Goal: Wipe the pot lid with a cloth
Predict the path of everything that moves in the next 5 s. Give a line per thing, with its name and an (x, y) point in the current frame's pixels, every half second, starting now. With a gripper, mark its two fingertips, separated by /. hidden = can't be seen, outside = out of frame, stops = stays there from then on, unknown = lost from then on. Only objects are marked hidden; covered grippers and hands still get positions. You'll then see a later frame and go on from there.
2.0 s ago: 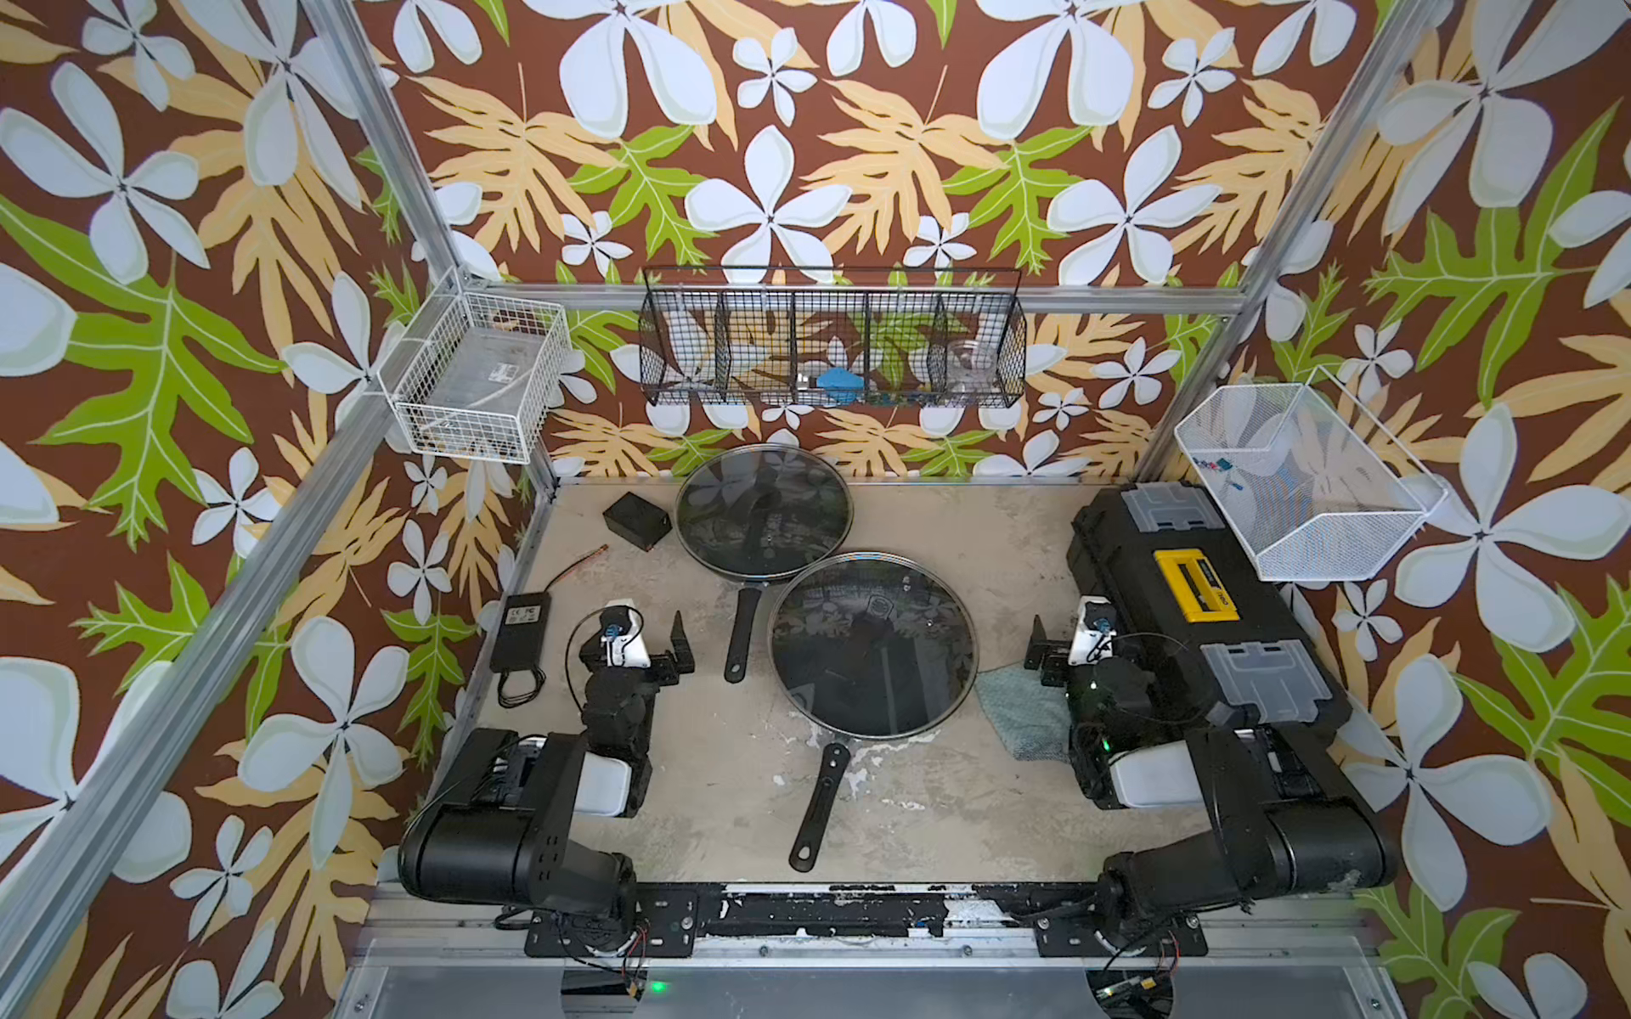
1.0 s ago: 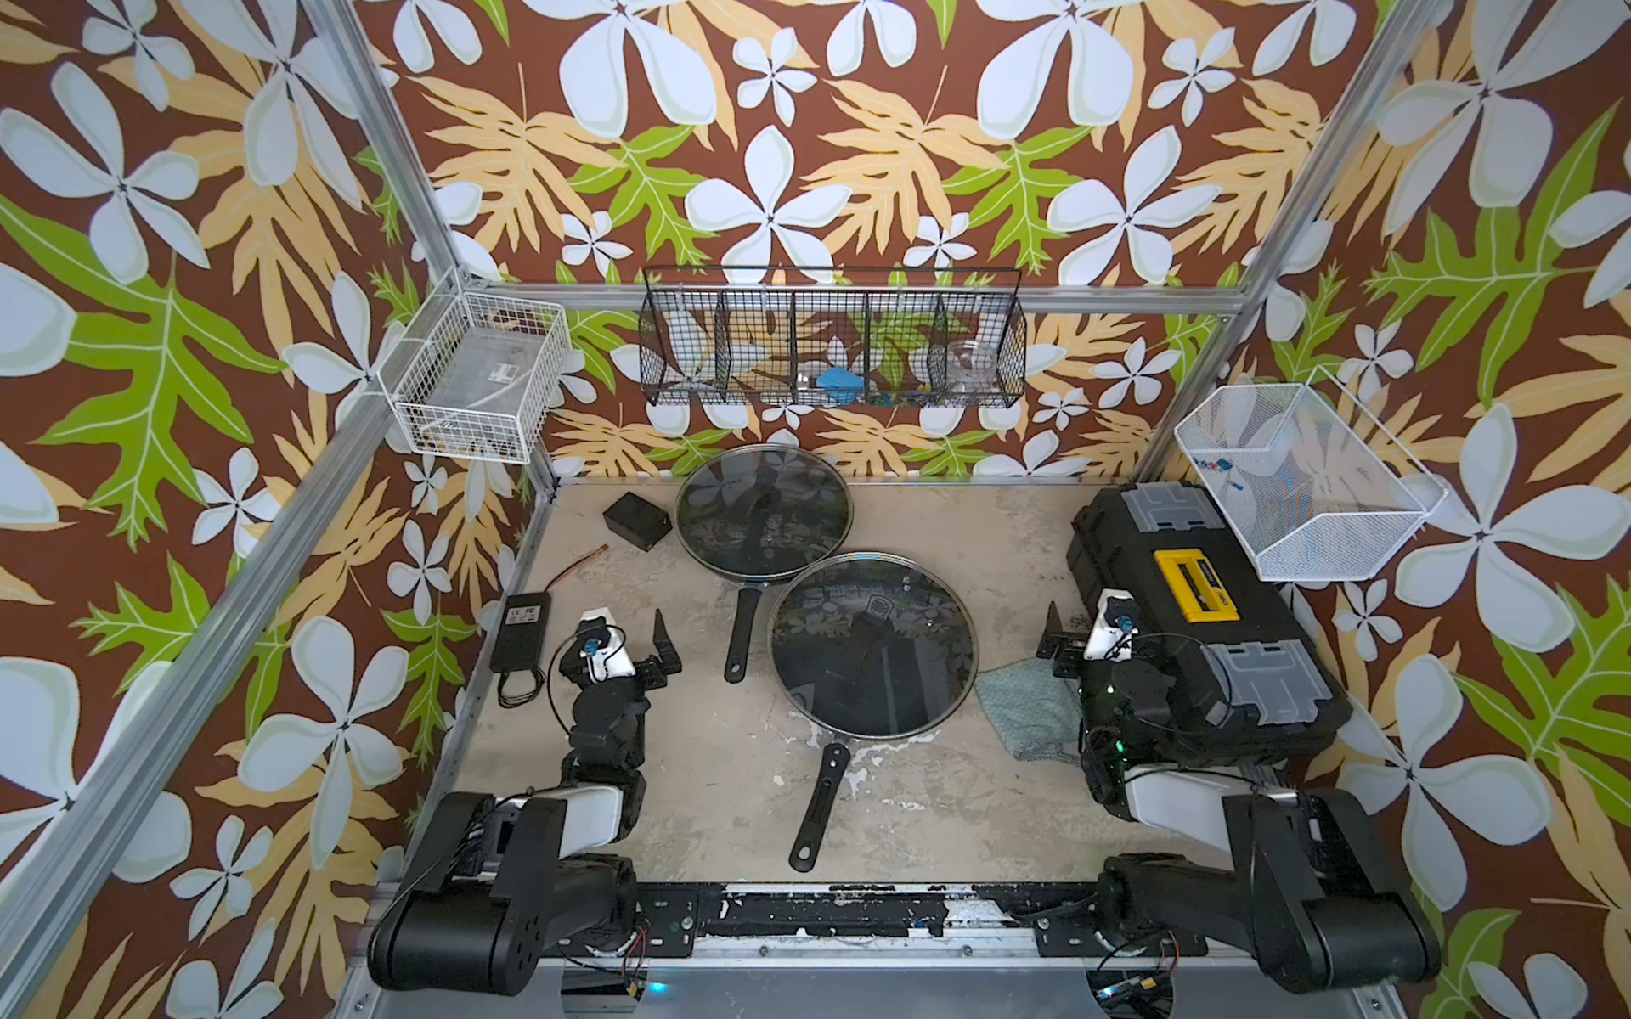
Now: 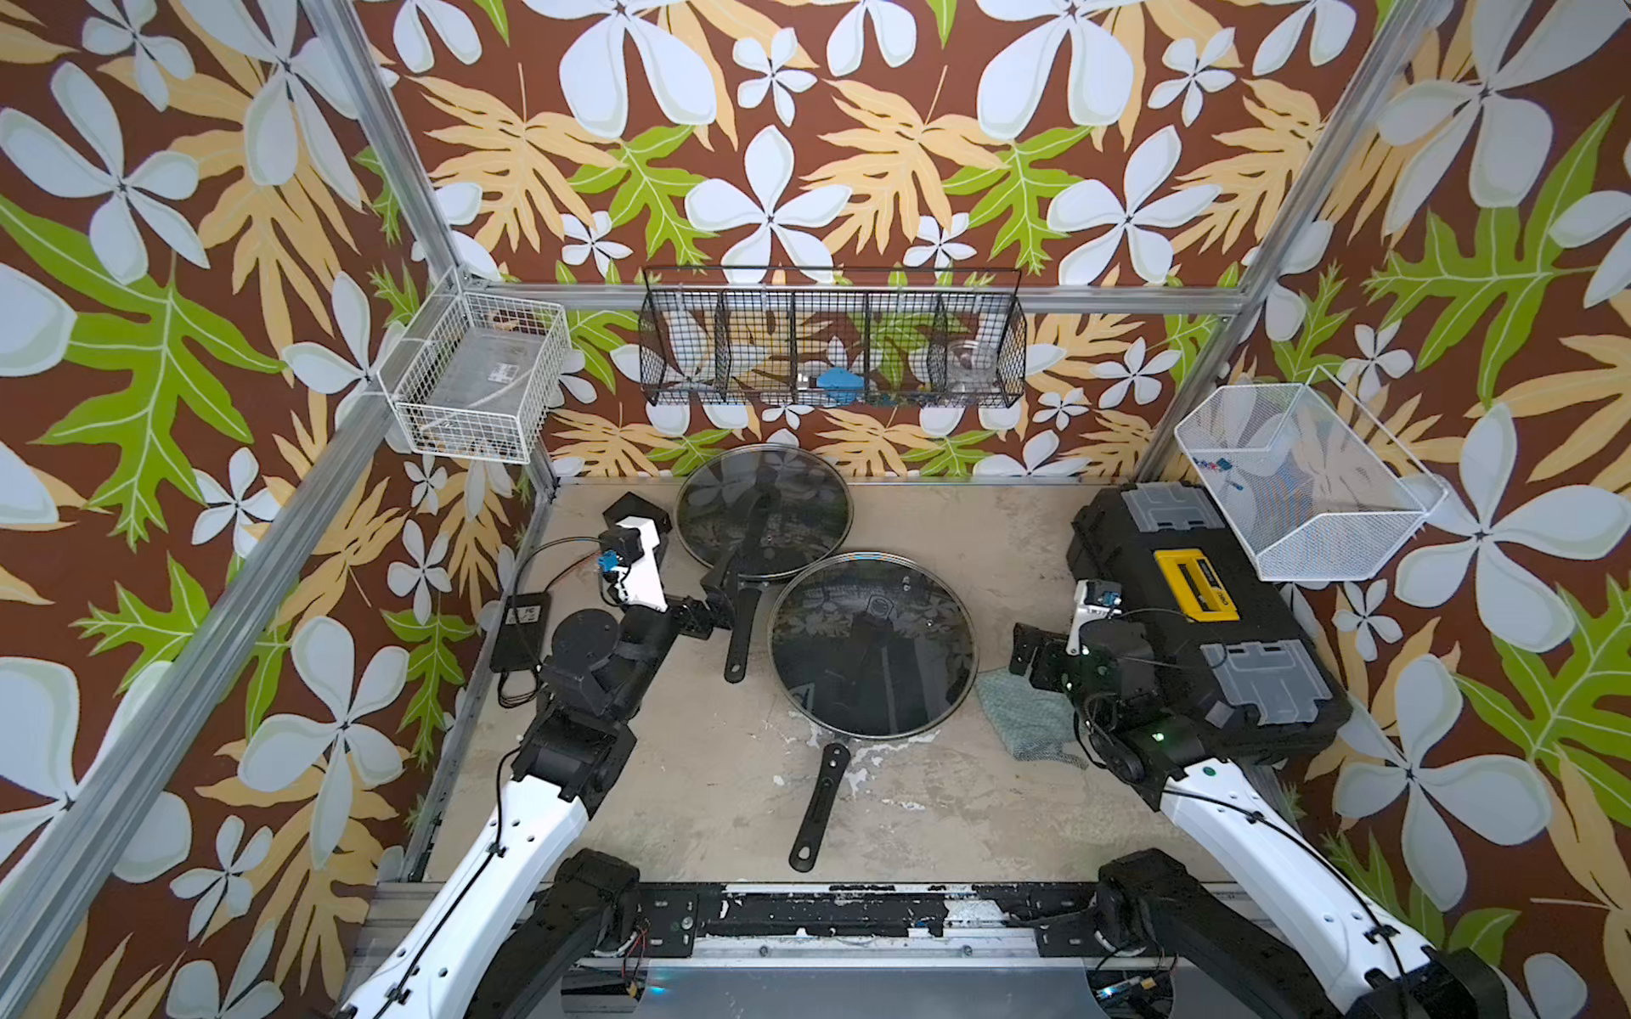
light green cloth: (1029, 713) (1029, 713) (1032, 716) (1028, 699) (1040, 692) (1065, 629) (1068, 647) (1060, 673) stops
robot's left gripper: (667, 539)/(736, 549) (682, 585)/(749, 609) (682, 586)/(749, 610) (679, 586)/(747, 611) (679, 578)/(745, 597) (723, 551)/(784, 563) (842, 560)/(914, 589) (861, 597)/(912, 623) (853, 608)/(899, 626) (858, 622)/(891, 635) (858, 622)/(884, 632)
robot's right gripper: (1019, 627)/(1083, 639) (1015, 694)/(1050, 702) (1001, 704)/(1052, 713) (1003, 688)/(1022, 691) (1031, 678)/(1033, 678) (1063, 633)/(1065, 633) (1066, 646)/(1068, 646) (1057, 670)/(1058, 670) stops

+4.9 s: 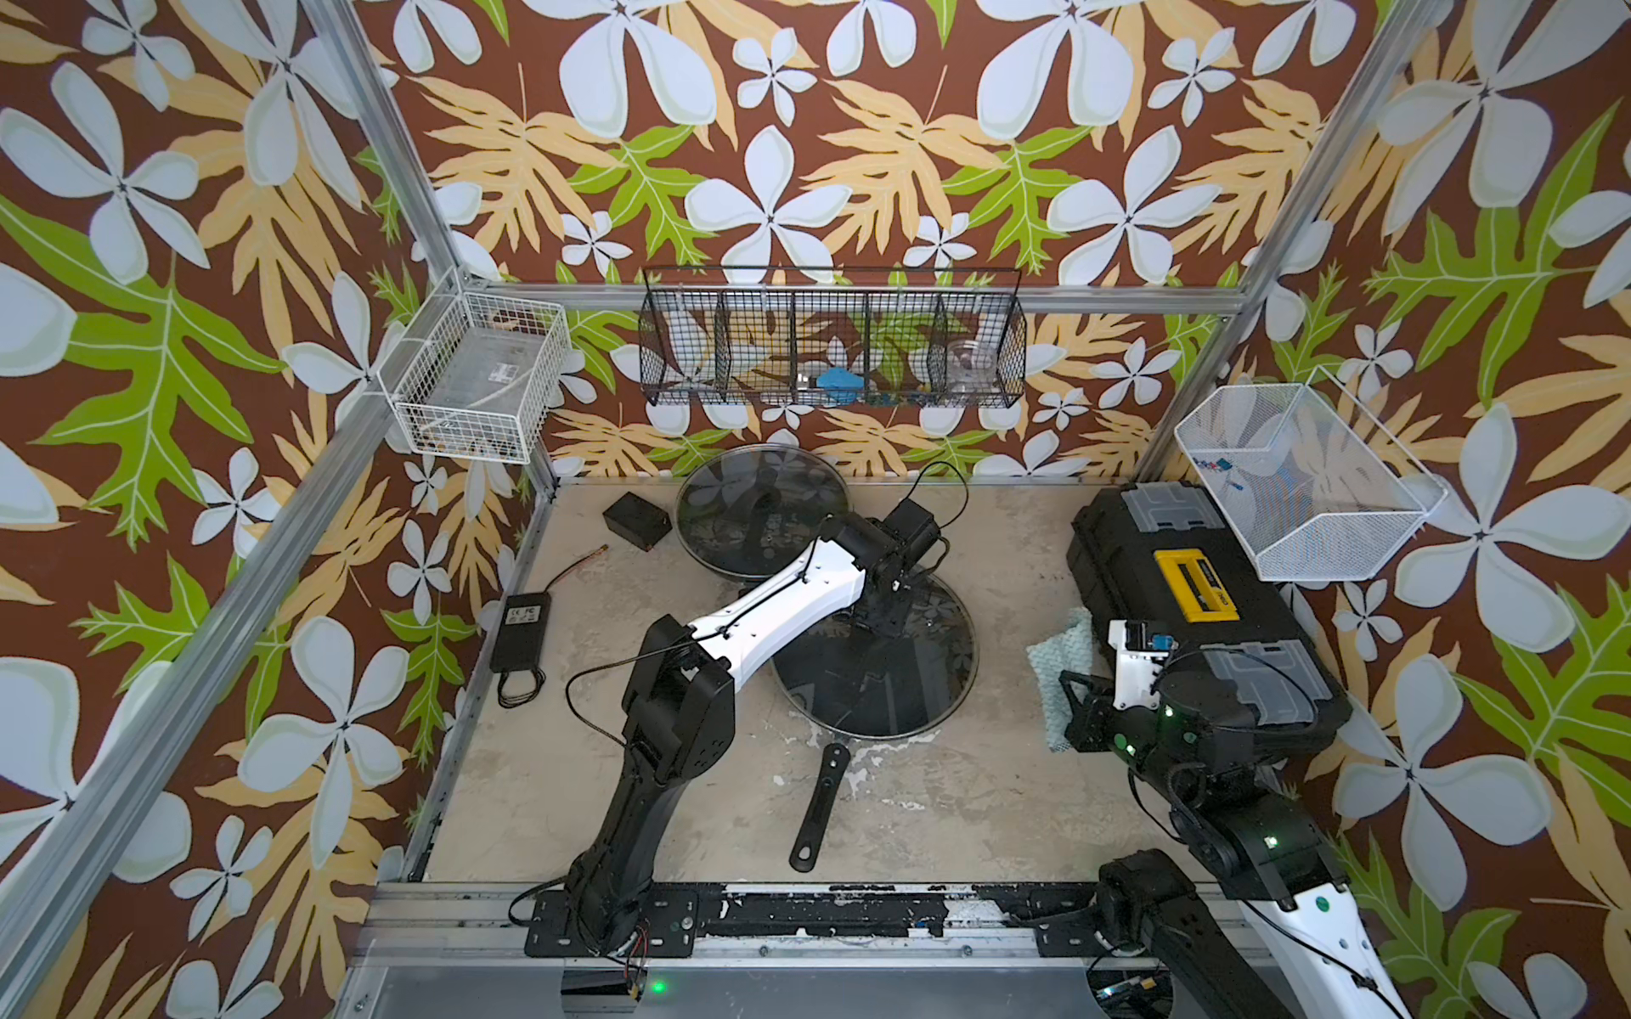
large glass pot lid: (874, 645) (874, 645) (874, 642) (874, 619) (877, 599) stops
light green cloth: (1063, 678) (1065, 678) (1068, 678) (1063, 678) (1045, 639) (1028, 620) (979, 606) (927, 581) (916, 536) (920, 515) (905, 547)
robot's left gripper: (860, 619)/(886, 630) (863, 625)/(881, 633) (864, 619)/(884, 628) (857, 600)/(879, 606) (846, 584)/(864, 584) (853, 584)/(862, 580) (866, 576)/(867, 568) (868, 583)/(864, 576) (867, 592)/(862, 584) (864, 594)/(859, 589) (869, 576)/(864, 571)
robot's right gripper: (1062, 676)/(1064, 676) (1063, 676)/(1065, 676) (1065, 676)/(1067, 676) (1060, 675)/(1062, 676) (1037, 637)/(1038, 637) (1010, 616)/(1011, 615) (966, 610)/(967, 608) (921, 575)/(922, 573) (892, 533)/(893, 531) (908, 504)/(909, 503) (872, 561)/(873, 559)

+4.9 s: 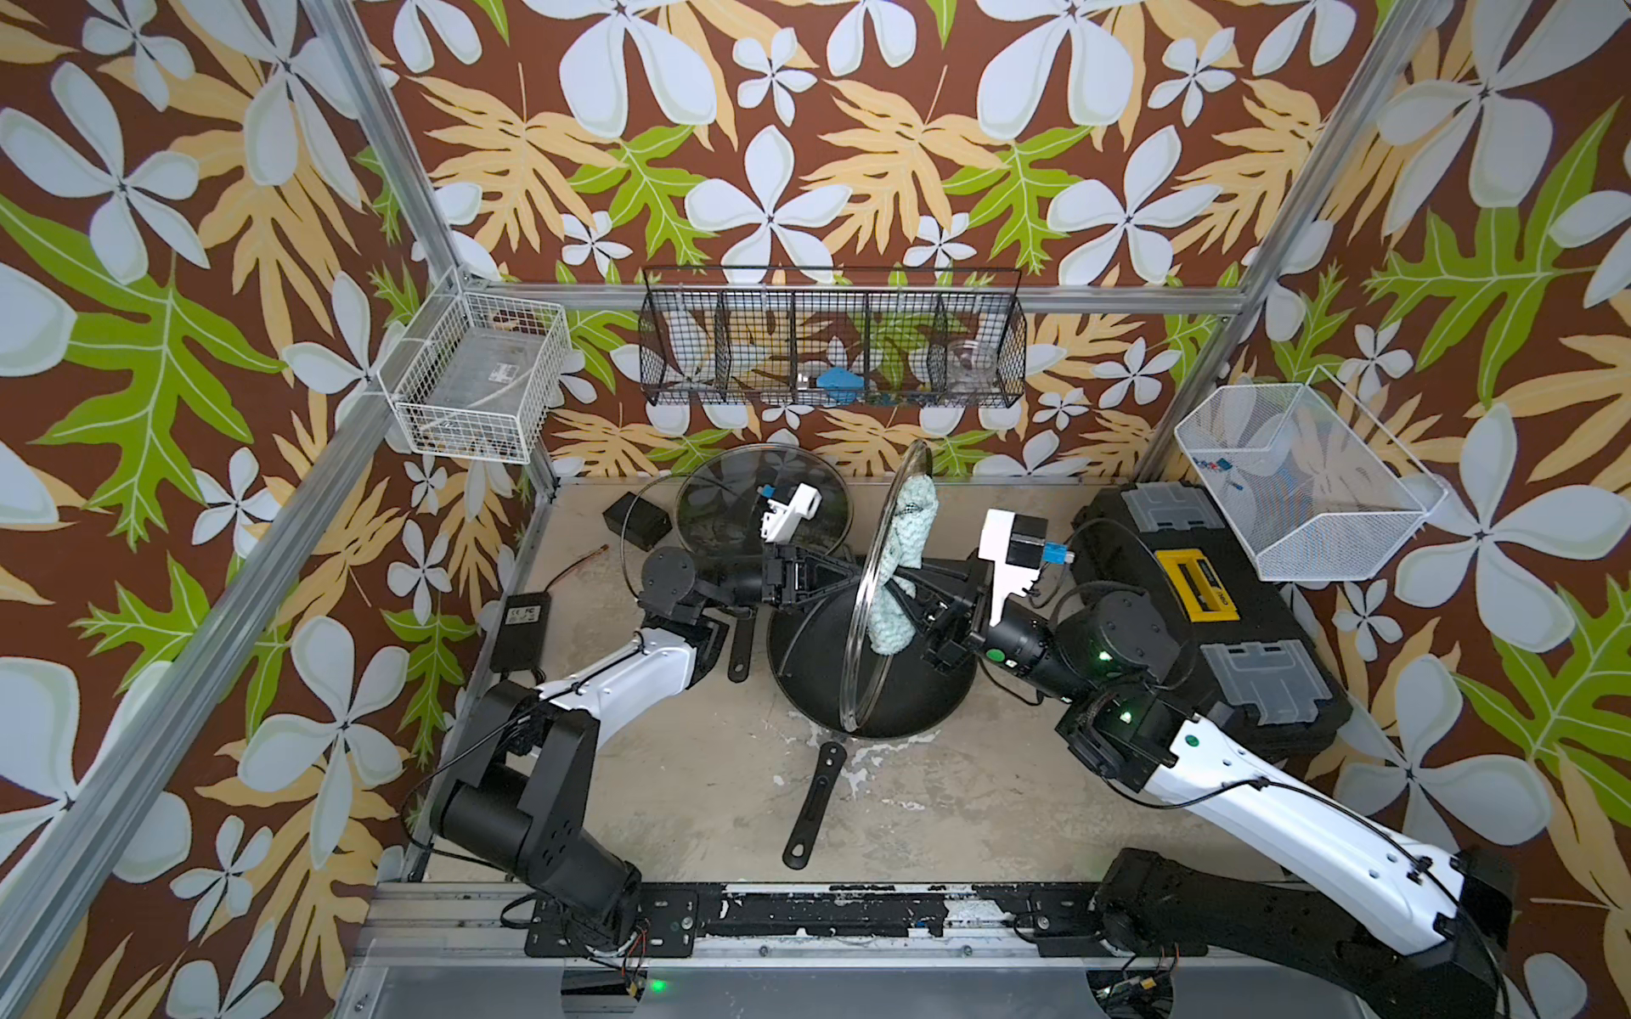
light green cloth: (900, 566) (925, 471) (901, 533) (902, 536) (934, 479) (913, 579) (887, 591) (914, 531) (913, 580) (885, 629) (910, 622)
robot's right gripper: (874, 564)/(875, 562) (914, 466)/(915, 465) (907, 499)/(909, 498) (865, 568)/(866, 566) (923, 471)/(925, 470) (909, 578)/(911, 576) (866, 605)/(867, 602) (918, 477)/(920, 476) (909, 580)/(910, 579) (868, 631)/(869, 629) (896, 636)/(898, 634)

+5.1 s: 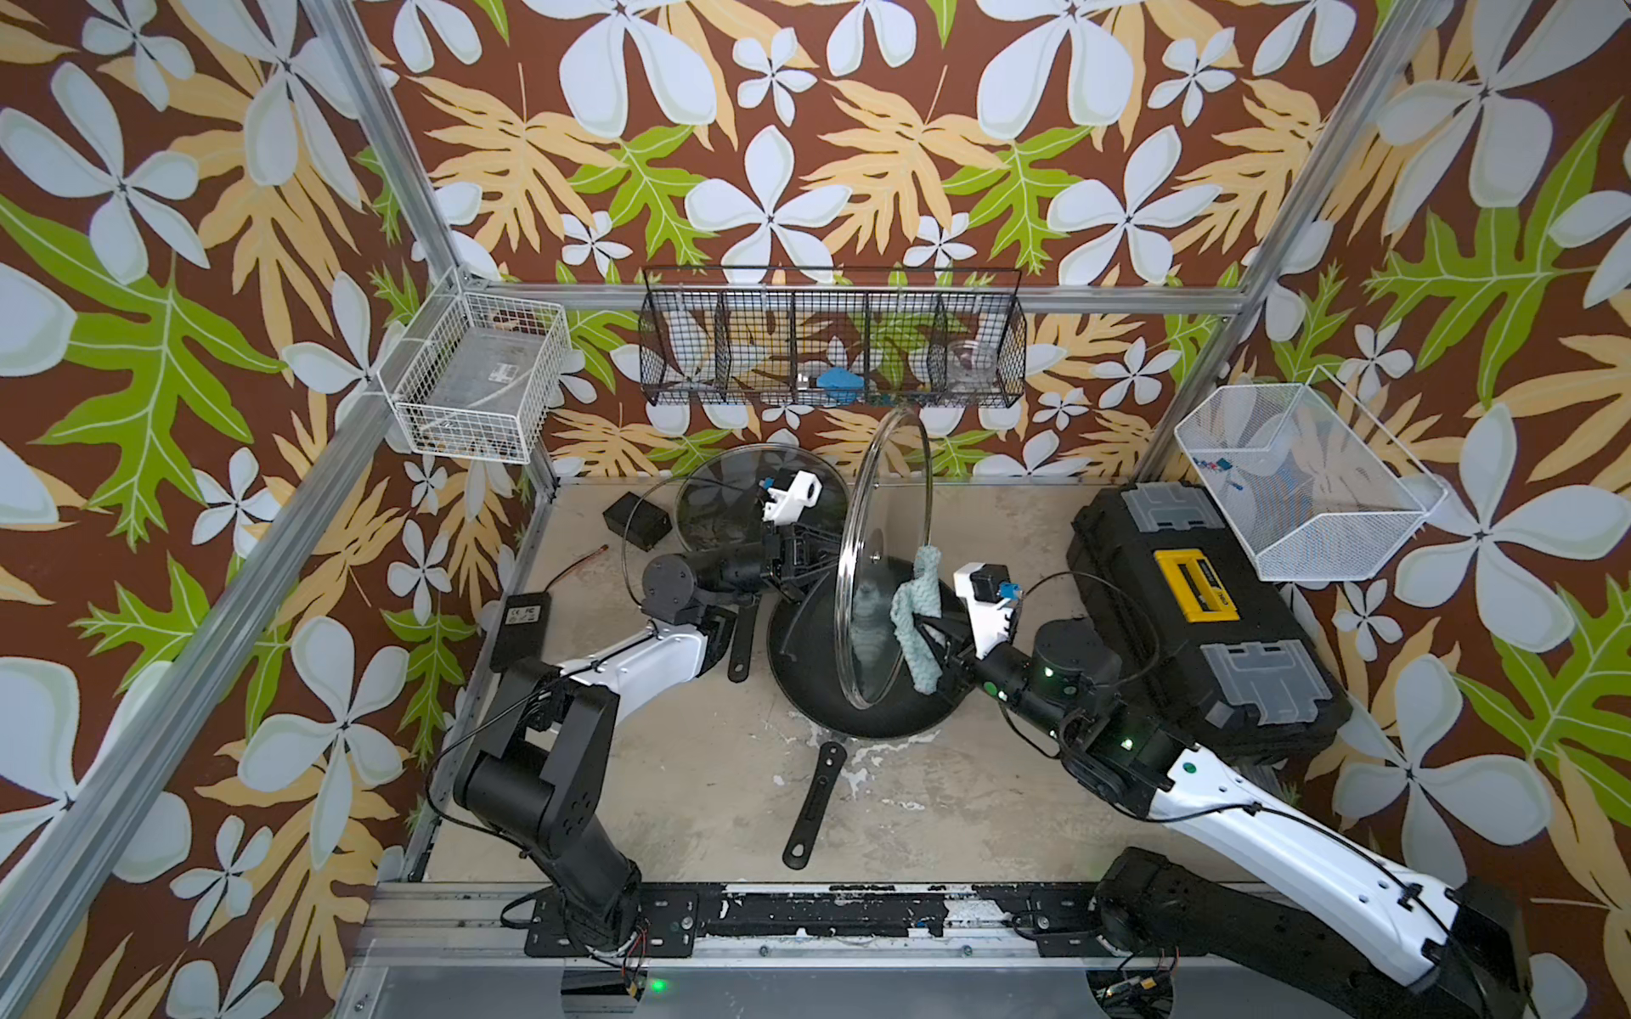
light green cloth: (917, 619) (899, 632) (880, 645) (875, 647) (872, 647) (870, 647) (906, 603) (883, 546) (866, 600) (885, 646) (925, 578)
robot's right gripper: (912, 617)/(913, 616) (891, 485)/(893, 484) (857, 630)/(858, 627) (905, 612)/(906, 611) (887, 502)/(888, 500) (847, 619)/(848, 617) (900, 613)/(902, 612) (880, 498)/(882, 496) (837, 624)/(837, 621) (862, 658)/(863, 656) (920, 580)/(921, 579)

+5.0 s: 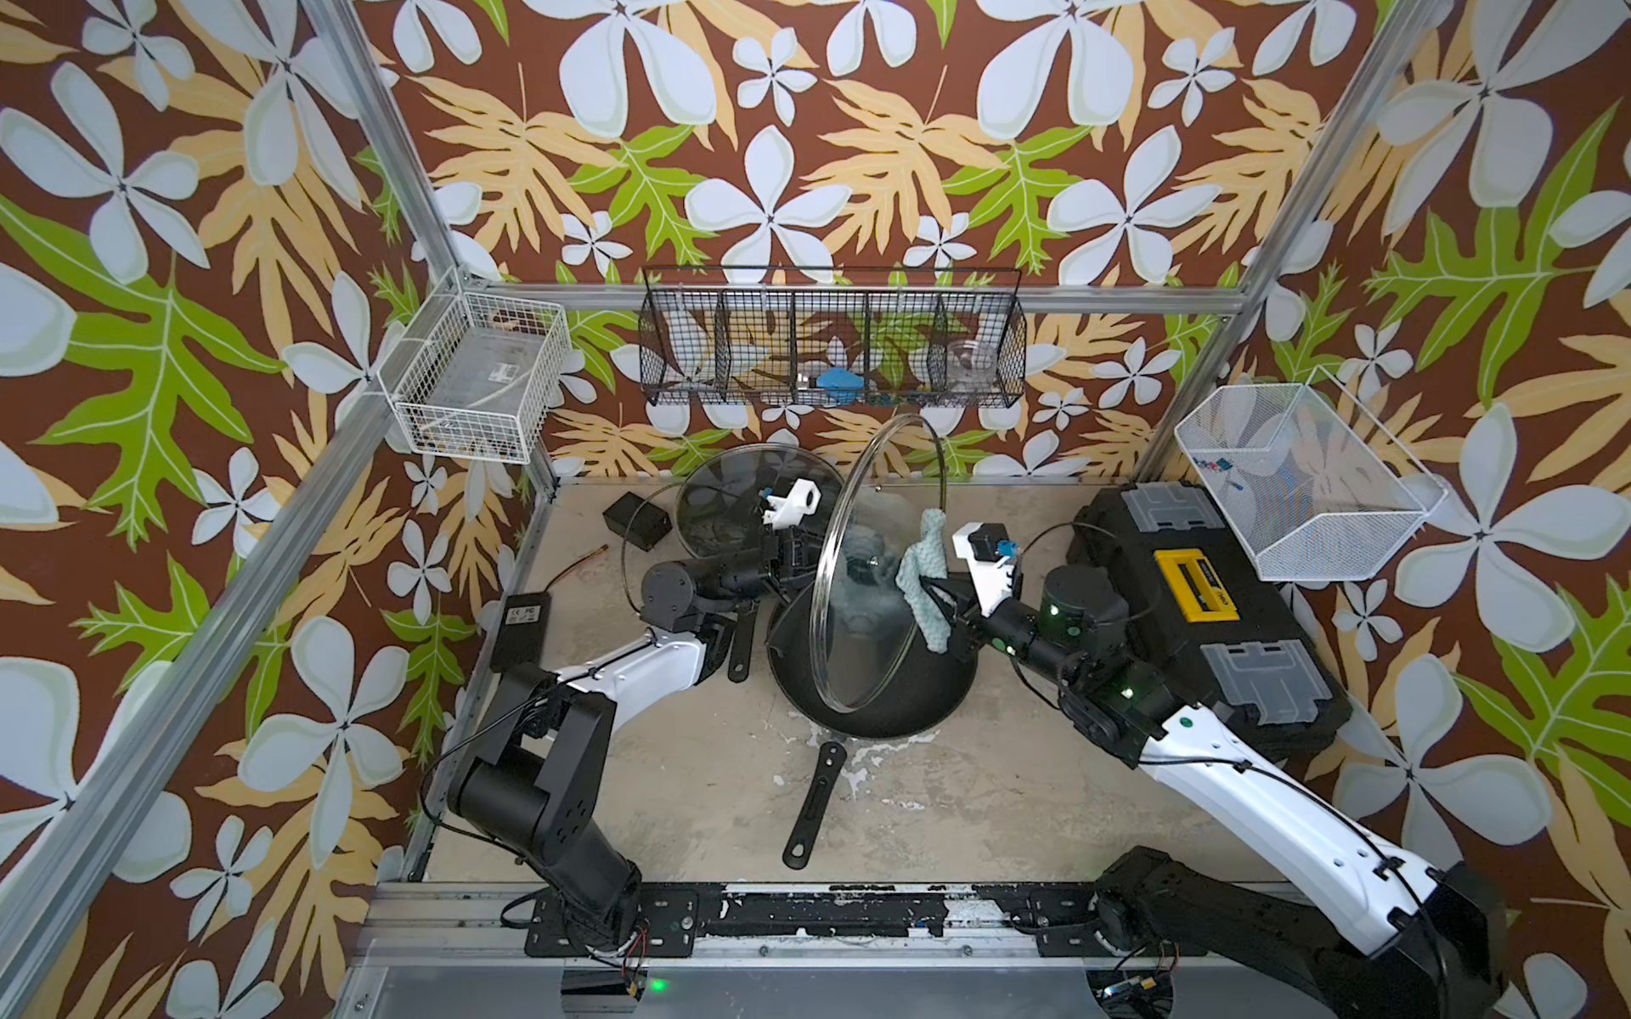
large glass pot lid: (877, 563) (877, 568) (879, 566) (879, 568) (881, 570) (882, 569) (882, 567) (882, 559) (879, 537) (875, 520) (871, 517)
light green cloth: (925, 578) (894, 520) (866, 637) (875, 650) (919, 575) (888, 582) (887, 612) (905, 543) (882, 571) (887, 582) (890, 495)
robot's left gripper: (869, 560)/(861, 547) (868, 566)/(861, 553) (870, 563)/(863, 550) (869, 562)/(861, 549) (870, 564)/(862, 551) (870, 564)/(862, 551) (870, 563)/(863, 550) (870, 558)/(863, 544) (866, 529)/(859, 516) stops
robot's right gripper: (920, 580)/(921, 579) (889, 500)/(891, 498) (853, 639)/(854, 636) (861, 654)/(863, 652) (912, 580)/(914, 579) (887, 519)/(888, 517) (852, 666)/(853, 663) (907, 538)/(909, 537) (842, 553)/(843, 551) (879, 610)/(880, 609) (886, 471)/(887, 470)

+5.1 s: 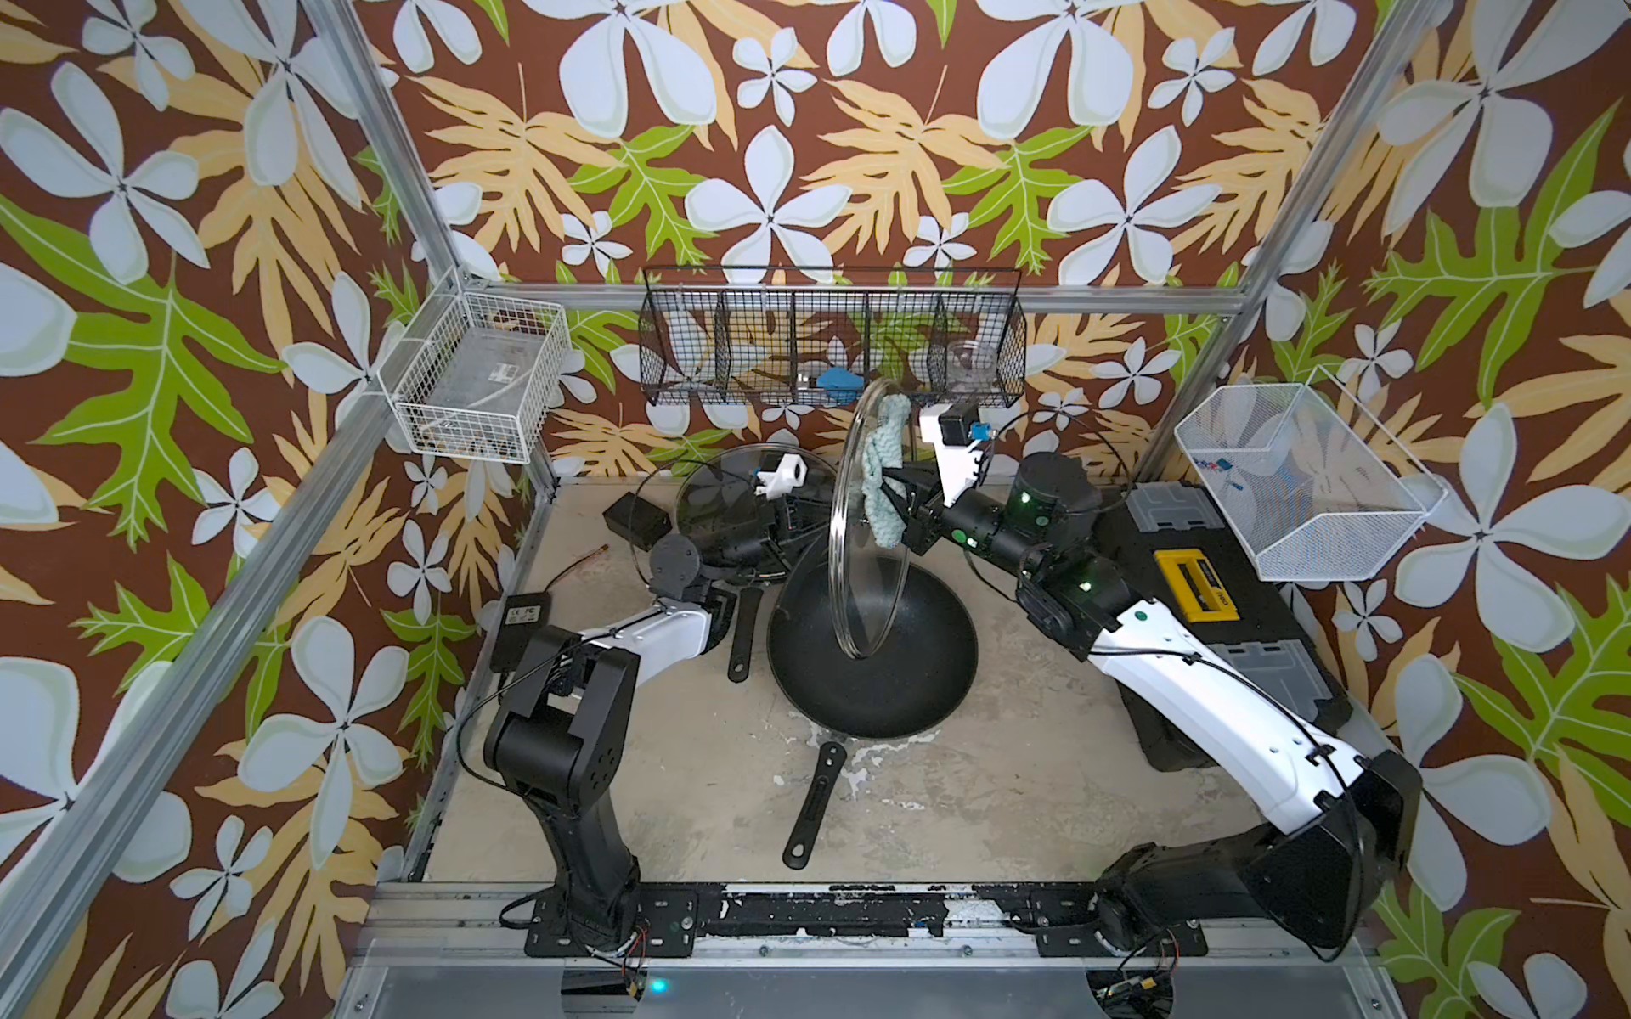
large glass pot lid: (869, 517) (868, 527) (867, 534) (869, 533) (865, 542) (852, 535) (861, 578) (857, 567) (864, 552) (862, 579) (856, 591)
light green cloth: (884, 469) (868, 548) (875, 519) (865, 629) (955, 588) (1009, 587) (927, 606) (909, 610) (865, 656) (896, 567) (874, 525)
robot's left gripper: (860, 522)/(852, 508) (861, 526)/(853, 513) (859, 534)/(851, 520) (860, 532)/(853, 519) (849, 537)/(845, 528) (814, 529)/(829, 528) (838, 568)/(859, 581) (833, 565)/(854, 582) (839, 560)/(861, 577) (846, 592)/(861, 616) (845, 612)/(847, 636)
robot's right gripper: (868, 472)/(870, 471) (862, 558)/(863, 556) (846, 494)/(847, 492) (843, 635)/(844, 632) (944, 584)/(946, 583) (992, 582)/(994, 580) (920, 605)/(922, 604) (908, 615)/(910, 614) (861, 661)/(863, 659) (927, 555)/(929, 553) (817, 542)/(819, 540)

